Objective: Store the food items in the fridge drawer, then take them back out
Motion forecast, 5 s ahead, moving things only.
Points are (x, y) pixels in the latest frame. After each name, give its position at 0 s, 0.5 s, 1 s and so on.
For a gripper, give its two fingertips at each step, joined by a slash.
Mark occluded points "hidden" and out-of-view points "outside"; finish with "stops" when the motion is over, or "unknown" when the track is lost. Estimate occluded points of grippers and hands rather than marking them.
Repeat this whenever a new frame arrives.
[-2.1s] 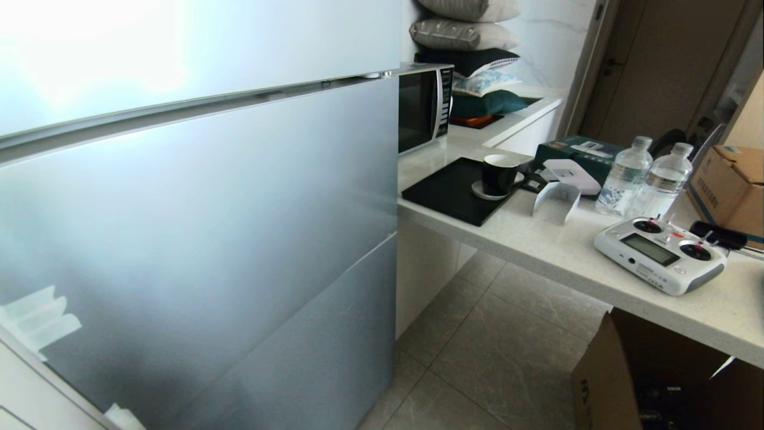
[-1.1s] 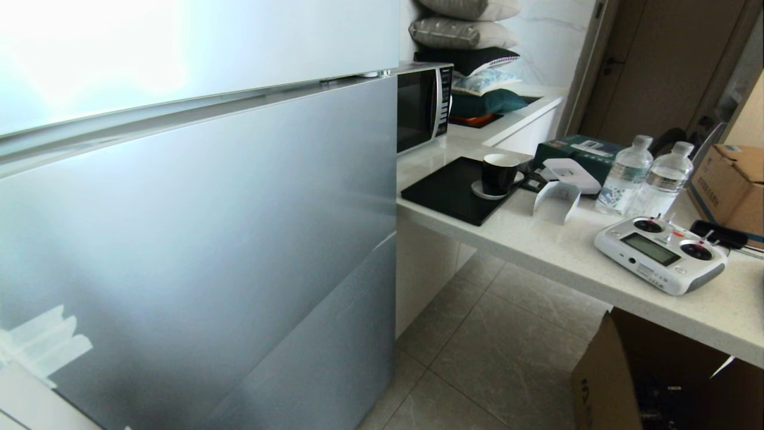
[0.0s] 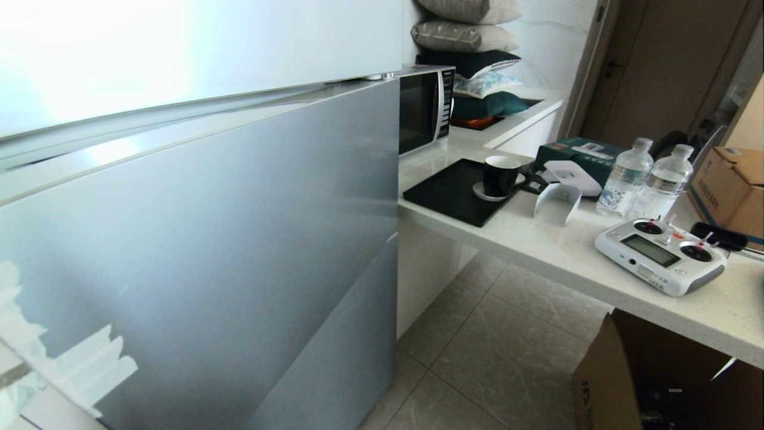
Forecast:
silver fridge door: (229, 256) (236, 263) (245, 270) (277, 276) (328, 280) (497, 272) (525, 262) (553, 252) (558, 245) (561, 239) (561, 237)

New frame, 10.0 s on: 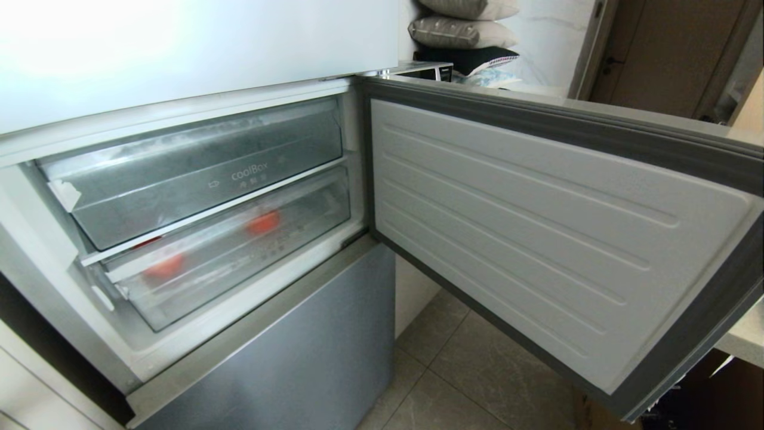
silver fridge door: (565, 229) (566, 224) (566, 223) (566, 223) (566, 209) stops

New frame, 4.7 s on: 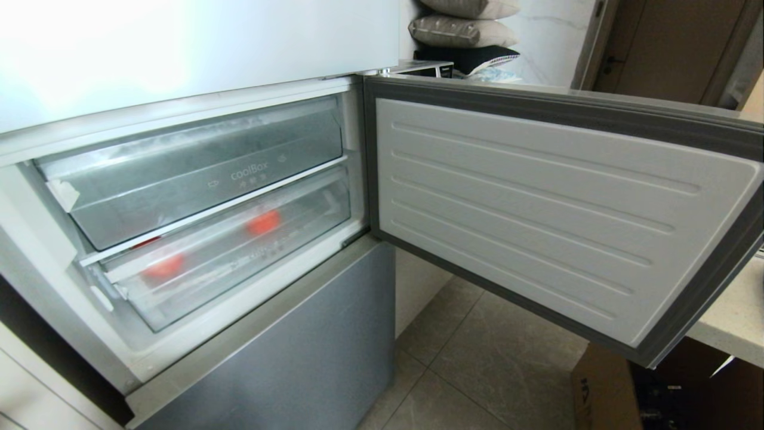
silver fridge door: (566, 209) (566, 209) (617, 218) (701, 235) (753, 239) hidden hidden hidden hidden hidden hidden
clear plastic fridge drawer: (232, 242) (232, 242) (289, 232) (387, 222) (519, 230) (666, 259) (703, 273) stops
red apple: (161, 259) (161, 259) (222, 246) (319, 230) (434, 225) (566, 241) (606, 248) stops
red pepper: (263, 222) (263, 222) (314, 215) (402, 212) (516, 221) (658, 250) (700, 262) stops
black robot gripper: outside outside outside outside outside outside outside outside (643, 282)/(666, 279) (613, 286)/(656, 282) (597, 280)/(650, 277)

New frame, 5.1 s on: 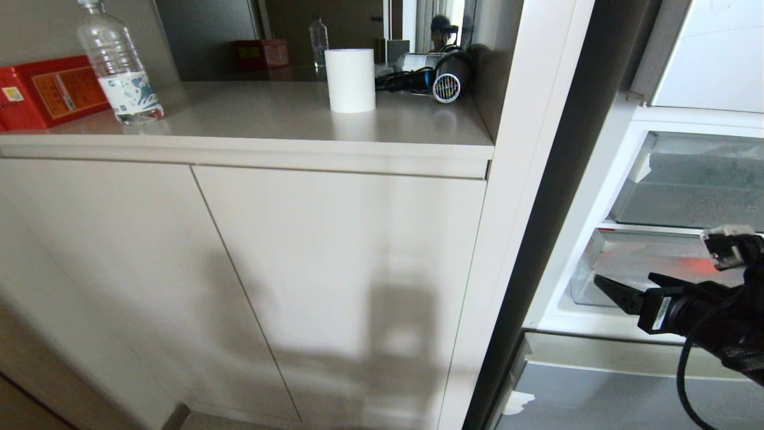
black robot gripper: (594, 279)/(649, 276) (588, 274)/(645, 272) (581, 269)/(642, 268) (580, 267)/(641, 267) (581, 266)/(636, 265) (588, 267)/(599, 266) (584, 266)/(609, 265) (581, 265)/(620, 265) (577, 264)/(629, 264) (577, 263)/(625, 262) (580, 260)/(607, 259)

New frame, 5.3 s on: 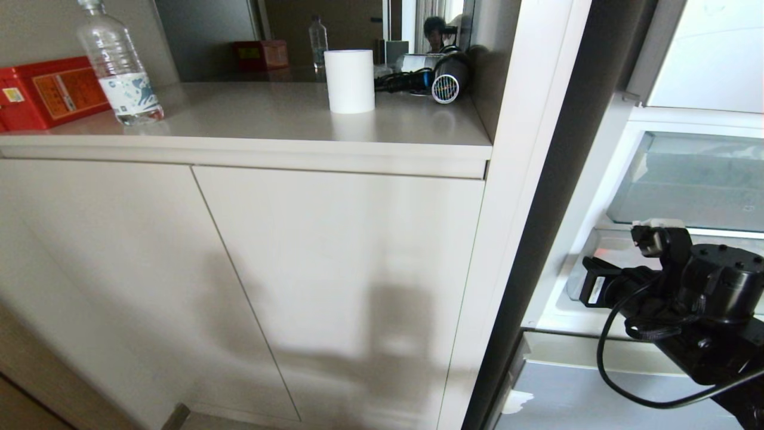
clear plastic fridge drawer: (707, 275) (712, 281) (719, 293) (723, 301) (723, 301) (723, 301) (723, 301) (725, 303) (732, 316) (741, 332) (750, 349)
red apple: (610, 248) (609, 248) (616, 258) (623, 268) (623, 268) (623, 268) (623, 268) (625, 270) (635, 287) (651, 311) (668, 335)
red pepper: hidden (715, 270) (727, 281) (739, 291) (739, 291) (739, 291) (739, 291) (741, 295) hidden hidden hidden
black robot gripper: (584, 260)/(593, 259) (595, 275)/(606, 274) (618, 306)/(635, 303) (645, 332)/(682, 328) (657, 334)/(713, 331) outside (695, 267)/(717, 263) (684, 267)/(698, 262) (702, 291)/(714, 286) (730, 324)/(742, 320) (754, 349)/(763, 346)

